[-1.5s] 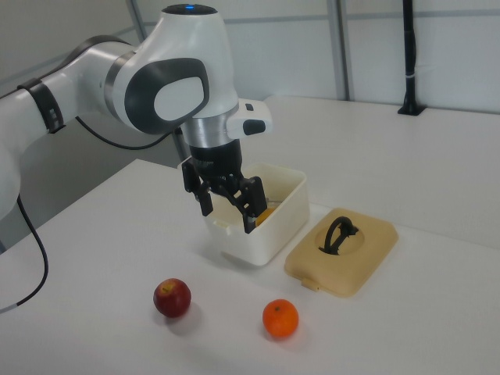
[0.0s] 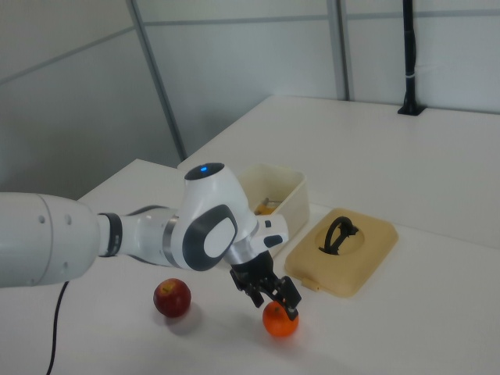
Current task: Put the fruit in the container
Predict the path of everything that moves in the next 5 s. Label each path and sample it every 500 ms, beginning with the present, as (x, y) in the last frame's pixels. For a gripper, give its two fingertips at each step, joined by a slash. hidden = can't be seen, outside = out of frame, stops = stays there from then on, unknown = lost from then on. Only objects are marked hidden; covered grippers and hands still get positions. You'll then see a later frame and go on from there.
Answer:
orange: (280, 318) (280, 292) (280, 266) (268, 253) (257, 240) (250, 232) stops
red apple: (172, 298) (172, 298) (172, 298) (172, 298) (172, 298) (172, 298) (172, 298) (173, 299) (176, 289) (184, 240) (221, 202)
gripper: (293, 316)/(262, 304) (295, 325)/(271, 316) (291, 279)/(269, 268) (271, 229)/(253, 214) (246, 210)/(235, 194) (236, 217)/(223, 199) (192, 248)/(172, 237) (184, 289)/(163, 281) (189, 306)/(169, 299) (199, 249)/(180, 239) (231, 196)/(215, 179)

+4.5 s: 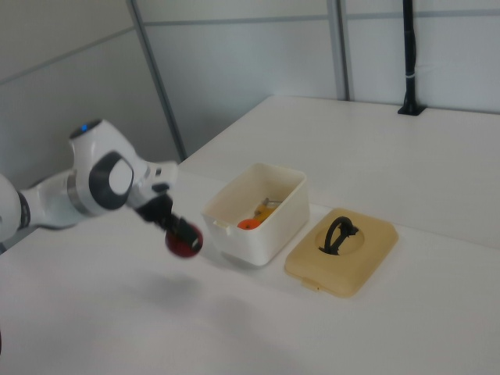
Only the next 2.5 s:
red apple: (184, 240) (221, 202) (253, 200) (266, 206) (267, 200) (268, 193)
gripper: (199, 249)/(180, 239) (231, 196)/(215, 179) (253, 199)/(239, 181) (250, 210)/(233, 194) (272, 246)/(236, 234) (282, 251)/(241, 237)

